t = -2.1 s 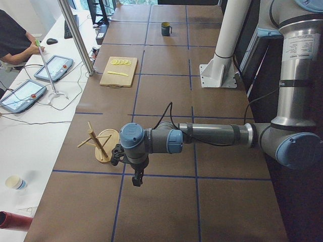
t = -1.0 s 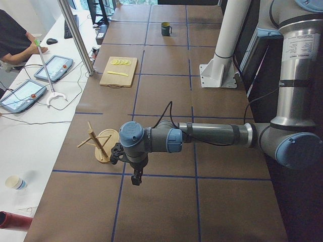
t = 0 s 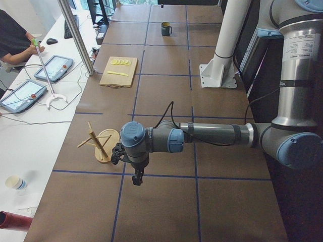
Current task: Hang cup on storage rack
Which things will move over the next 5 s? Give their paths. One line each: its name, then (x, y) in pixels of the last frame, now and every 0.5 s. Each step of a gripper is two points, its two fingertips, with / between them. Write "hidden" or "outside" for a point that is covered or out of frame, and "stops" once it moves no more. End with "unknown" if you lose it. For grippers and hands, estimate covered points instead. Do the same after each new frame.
dark teal cup with yellow inside: (166, 29) (166, 29) (166, 29) (166, 29) (166, 29) (163, 25) (161, 29) (160, 44) (159, 60) (157, 69) (155, 72)
robot's right gripper: (163, 7)/(164, 3) (164, 17)/(165, 13) (164, 22)/(165, 18) (166, 25)/(166, 21) (167, 25)/(167, 24) (167, 20)/(167, 20) (162, 24)/(162, 24) (164, 41)/(164, 41) (164, 59)/(164, 58) (160, 66)/(161, 66) (160, 68)/(161, 67)

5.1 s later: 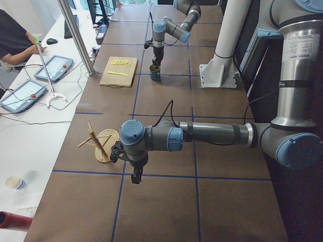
dark teal cup with yellow inside: (155, 73) (155, 73) (155, 73) hidden hidden hidden (155, 73) (155, 73) (155, 72) (146, 70) (131, 67)
robot's left gripper: (139, 180)/(145, 162) (141, 163)/(148, 146) (147, 123)/(157, 111) (148, 91)/(159, 83) (148, 84)/(159, 78) (154, 81)/(164, 76) (159, 79)/(168, 74) (156, 80)/(165, 76) (158, 80)/(163, 77) (156, 75)/(158, 73) (142, 71)/(144, 69)
robot's right gripper: (159, 68)/(161, 66) (154, 61)/(160, 56) (150, 44)/(155, 39) (146, 27)/(148, 22) (147, 13)/(146, 9) (147, 8)/(147, 4) (147, 8)/(147, 3) (147, 8)/(147, 3) (148, 8)/(147, 3) (148, 7)/(147, 3) (148, 5)/(148, 1)

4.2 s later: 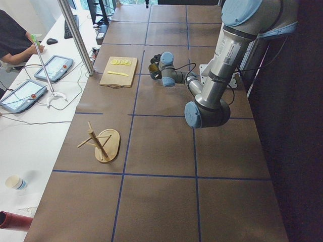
dark teal cup with yellow inside: (154, 72) (139, 69) (124, 66) (110, 64) (98, 69) (91, 82) (85, 97) (83, 108) (86, 114) (89, 120) (90, 125)
robot's left gripper: (159, 78)/(162, 76) (151, 73)/(153, 71) (135, 70)/(136, 68) (123, 67)/(123, 63) (110, 65)/(109, 61) (99, 80)/(97, 77) (92, 93)/(89, 91) (86, 97)/(83, 95) (88, 102)/(85, 101) (95, 111)/(93, 110) (97, 117)/(94, 116)
robot's right gripper: (148, 8)/(147, 3) (148, 6)/(147, 2) (148, 4)/(148, 0) (149, 3)/outside (148, 1)/outside outside stops

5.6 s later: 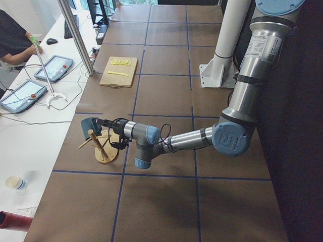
robot's left gripper: (100, 121)/(94, 120) (106, 121)/(94, 119) (115, 115)/(103, 112) (113, 108)/(100, 101) (106, 105)/(97, 87) (112, 116)/(109, 96) (122, 149)/(125, 131) (137, 166)/(142, 149) (144, 177)/(149, 158) (145, 191)/(149, 172) (146, 186)/(148, 167)
robot's right gripper: outside outside outside outside outside (151, 0)/outside (152, 1)/outside (152, 1)/outside (155, 1)/outside (160, 1)/outside (162, 1)/outside

